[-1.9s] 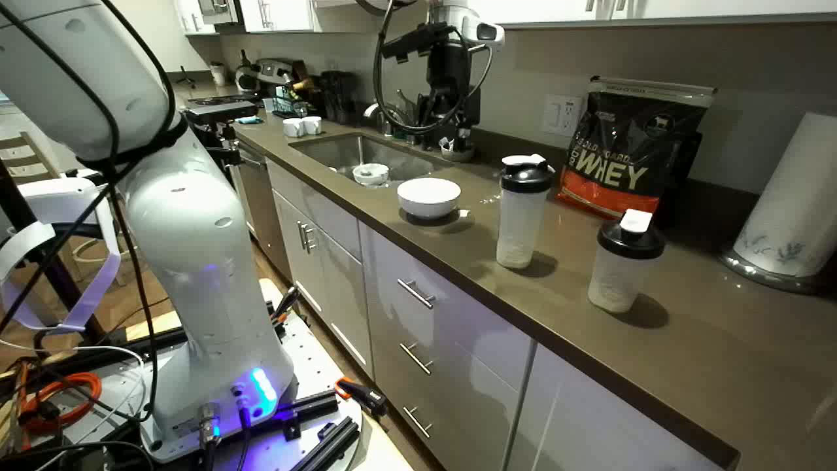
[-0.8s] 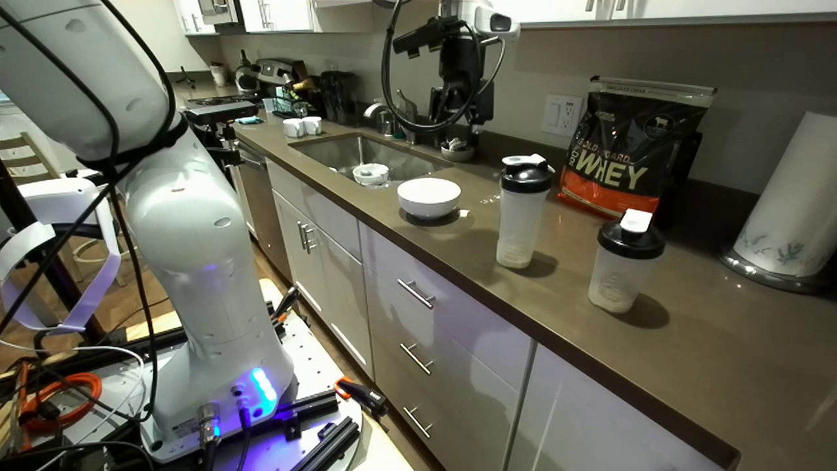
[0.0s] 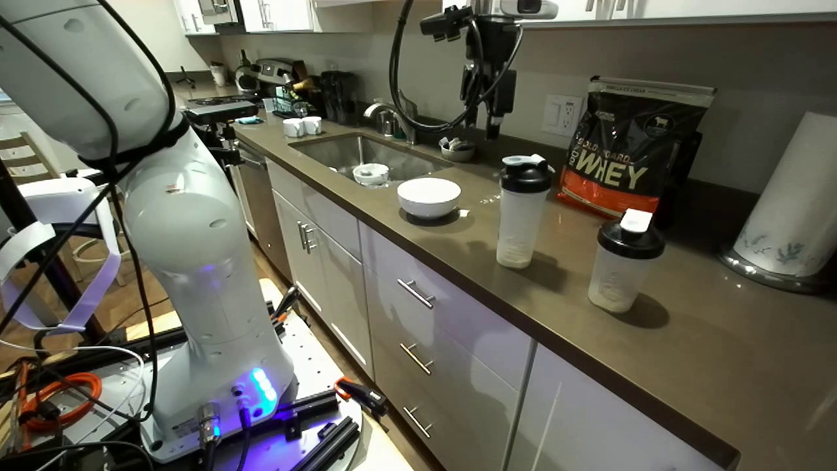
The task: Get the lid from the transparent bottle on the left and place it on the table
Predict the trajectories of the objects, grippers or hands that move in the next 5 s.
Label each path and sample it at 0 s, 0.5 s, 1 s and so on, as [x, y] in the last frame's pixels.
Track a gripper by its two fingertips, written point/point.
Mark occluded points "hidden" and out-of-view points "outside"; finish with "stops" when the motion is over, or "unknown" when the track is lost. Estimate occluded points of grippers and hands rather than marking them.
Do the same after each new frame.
gripper: [491, 139]/[472, 129] [509, 144]/[489, 132] [516, 161]/[496, 147] [528, 170]/[509, 156] [530, 178]/[513, 164] [534, 174]/[518, 163] [531, 175]/[516, 165] [521, 173]/[507, 165] [509, 175]/[501, 170] [506, 173]/[498, 168] [501, 165]/[493, 160]

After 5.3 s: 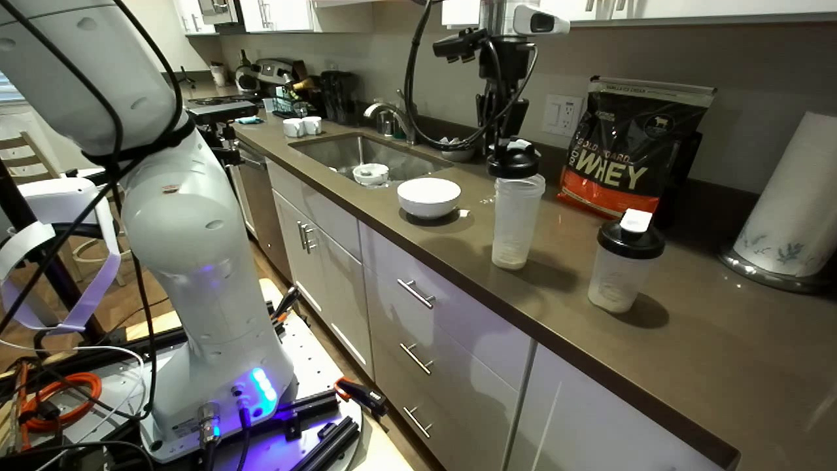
black shaker lid with white flip cap: [514, 160] [509, 156] [505, 150] [502, 145] [494, 145] [482, 154] [474, 165] [471, 177] [473, 183] [481, 184] [491, 189]
gripper: [500, 159]/[491, 155] [497, 155]/[488, 151] [490, 146]/[481, 143] [493, 145]/[483, 142] [486, 144]/[477, 140] [473, 155]/[465, 151] [465, 166]/[456, 162] [462, 177]/[454, 174] [466, 186]/[458, 183] [471, 184]/[463, 181] [485, 190]/[477, 186]

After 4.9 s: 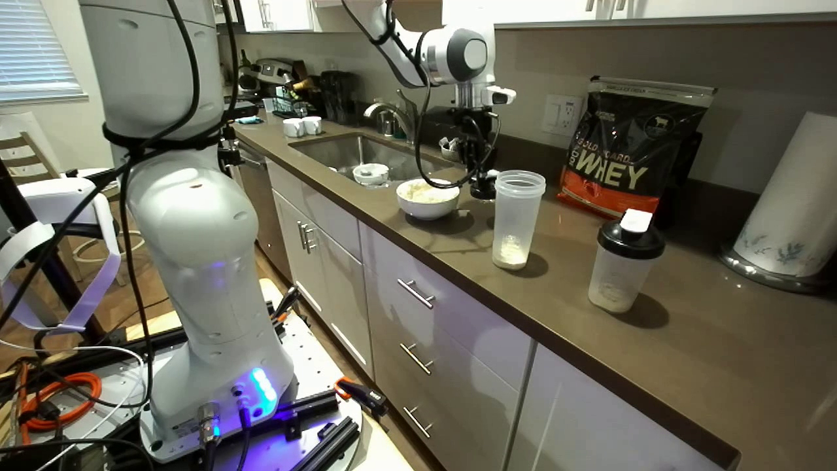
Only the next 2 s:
black shaker lid with white flip cap: [488, 186] [501, 199] [506, 215] stops
gripper: [481, 187]/[473, 183] [494, 201]/[486, 198] [500, 210]/[492, 206] [501, 203]/[486, 197] [496, 177]/[478, 171]

